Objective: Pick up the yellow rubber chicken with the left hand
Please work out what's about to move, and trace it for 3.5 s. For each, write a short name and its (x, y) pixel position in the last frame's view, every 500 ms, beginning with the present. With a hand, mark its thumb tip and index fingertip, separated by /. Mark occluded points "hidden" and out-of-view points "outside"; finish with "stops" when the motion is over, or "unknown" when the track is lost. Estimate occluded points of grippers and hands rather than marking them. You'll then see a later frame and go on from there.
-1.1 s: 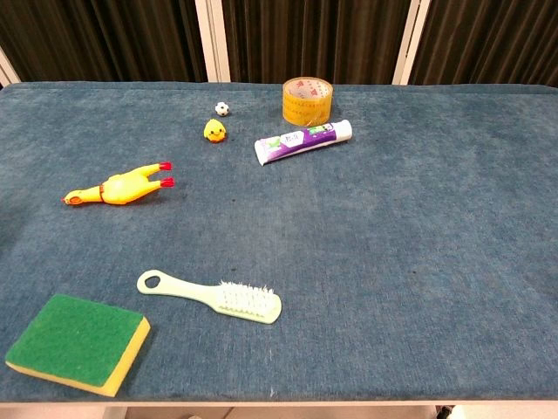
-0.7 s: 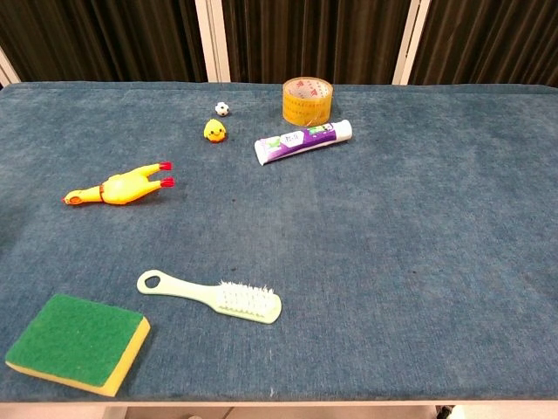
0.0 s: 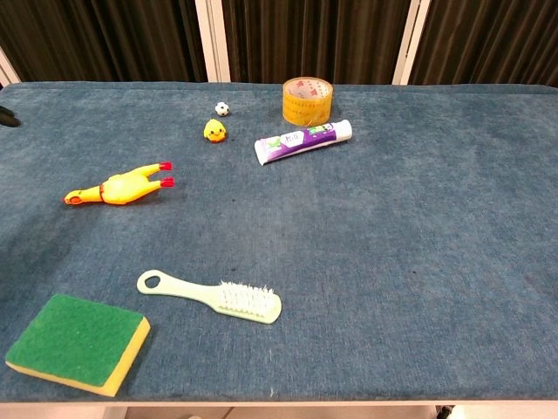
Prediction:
yellow rubber chicken: (121, 187) (121, 187) (121, 187) (120, 187) (118, 189) (105, 180) (86, 135) (74, 73)
left robot hand: (0, 192)/(18, 124) (92, 190)/(120, 123) (127, 198)/(151, 147) (124, 204)/(146, 161) (121, 206)/(140, 170) (116, 189)/(127, 159) (99, 135)/(108, 114) (93, 70)/(99, 49)

